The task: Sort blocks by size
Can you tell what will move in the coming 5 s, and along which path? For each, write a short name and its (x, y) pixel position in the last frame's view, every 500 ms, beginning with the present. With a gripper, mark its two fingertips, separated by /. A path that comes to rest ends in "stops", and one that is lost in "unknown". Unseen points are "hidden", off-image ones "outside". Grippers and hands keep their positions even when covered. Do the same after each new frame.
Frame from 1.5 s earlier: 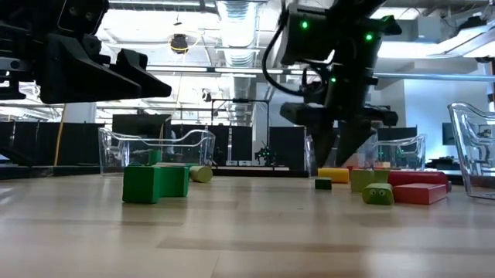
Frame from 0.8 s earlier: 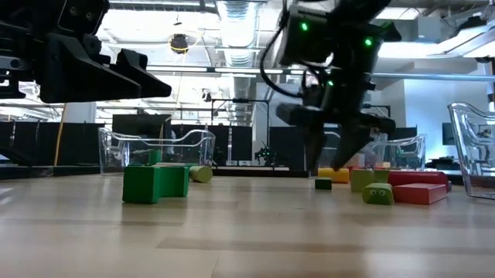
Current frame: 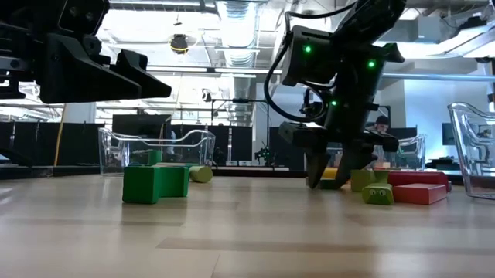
dark green rectangular block: (328, 184) (309, 170) (291, 156) (248, 94) (213, 37) (199, 6) (199, 5) (199, 5) (196, 8) (195, 10) (203, 6)
robot's left gripper: (167, 91)/(142, 94) (167, 91)/(143, 93) (172, 70)/(151, 76) (191, 18)/(166, 31) (194, 8)/(165, 31) (189, 1)/(172, 21) outside/(173, 11) (179, 2)/(172, 9) (178, 2)/(172, 8) (184, 17)/(177, 21) (198, 31)/(193, 32)
robot's right gripper: (311, 195)/(339, 194) (320, 195)/(333, 194) (296, 173)/(309, 174) (228, 60)/(244, 77) (199, 16)/(216, 43) outside/(204, 23) outside/(204, 20) outside/(205, 21) outside/(226, 38) (263, 44)/(273, 76) (300, 37)/(302, 45)

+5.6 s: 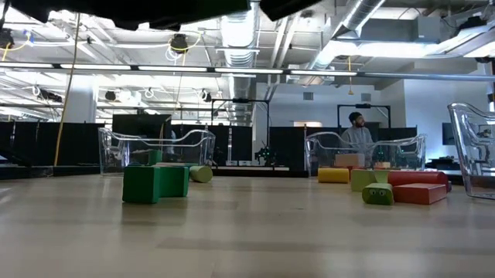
dark green rectangular block: (213, 2) hidden hidden hidden hidden (304, 10) (391, 10) hidden hidden hidden hidden
robot's left gripper: (202, 8)/(197, 6) outside outside outside outside (201, 21)/(176, 10) (164, 34)/(121, 21) (161, 33)/(116, 18) (161, 33)/(116, 18) (161, 34)/(116, 19) (158, 40)/(113, 26)
robot's right gripper: (262, 9)/(268, 16) outside/(244, 1) outside outside outside (325, 9)/(324, 12) outside outside outside outside outside

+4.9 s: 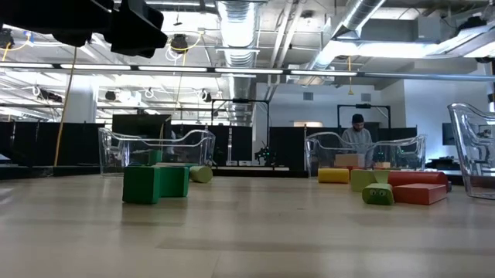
green arch block: (155, 184) (155, 184) (155, 184) (155, 184) (155, 184) (156, 183) (155, 168) (151, 130) (147, 93) hidden hidden
robot's left gripper: (158, 40)/(114, 26) (159, 40)/(114, 26) (159, 40)/(114, 25) (158, 43)/(113, 30) (142, 104)/(90, 110) (168, 169)/(121, 183) (166, 186)/(132, 200) (160, 190)/(146, 196) (137, 81)/(115, 83) outside outside
robot's right gripper: outside outside outside outside outside (415, 4)/(405, 25) (401, 14)/(392, 32) (397, 12)/(389, 31) outside/(349, 2) outside outside

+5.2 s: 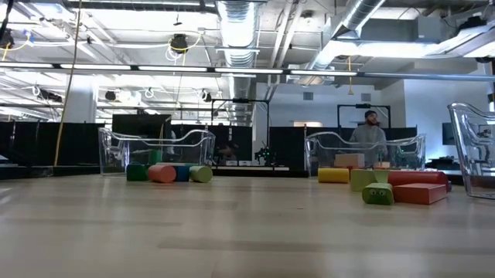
green arch block: hidden hidden hidden hidden hidden hidden hidden (313, 29) (327, 53) (350, 93) (367, 127)
robot's right gripper: outside outside outside outside outside outside outside (300, 5)/(298, 5) (323, 37)/(324, 33) (351, 88)/(354, 83) (365, 122)/(371, 119)

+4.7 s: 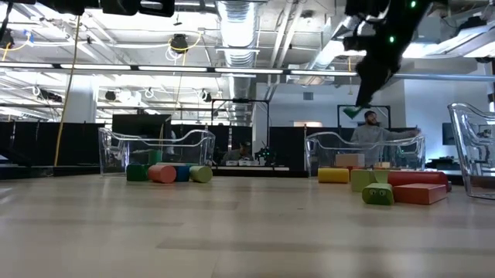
green arch block: (357, 109) (374, 139) (378, 149) (378, 152) (379, 156) stops
robot's right gripper: (357, 103)/(361, 99) (373, 132)/(379, 128) (376, 145)/(382, 141) (372, 151)/(379, 147) (372, 151)/(378, 147) (370, 151)/(380, 146) (363, 118)/(374, 117) (361, 71)/(366, 82) (384, 30)/(369, 58) (370, 7)/(359, 41) outside/(365, 29)

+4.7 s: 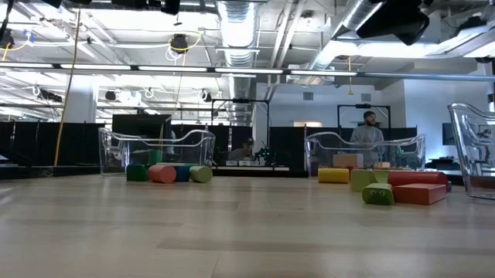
long red cylinder block: (418, 181) (418, 181) (418, 181) (418, 181) (418, 181) (420, 182) (421, 183) (421, 183) (414, 183) (402, 183) (394, 181)
robot's left gripper: outside (164, 12)/outside (173, 42)/(141, 27) (174, 40)/(143, 23) (154, 49)/(117, 33) (157, 48)/(122, 32) (159, 45)/(124, 30) stops
robot's right gripper: outside/(356, 34) (362, 13)/(355, 45) (348, 100)/(359, 111) (384, 155)/(395, 156) (404, 168)/(412, 165) (402, 182)/(411, 179) (407, 186)/(412, 184) (406, 186)/(410, 184) (396, 187)/(400, 186) (387, 187)/(391, 186) (387, 206)/(390, 203)

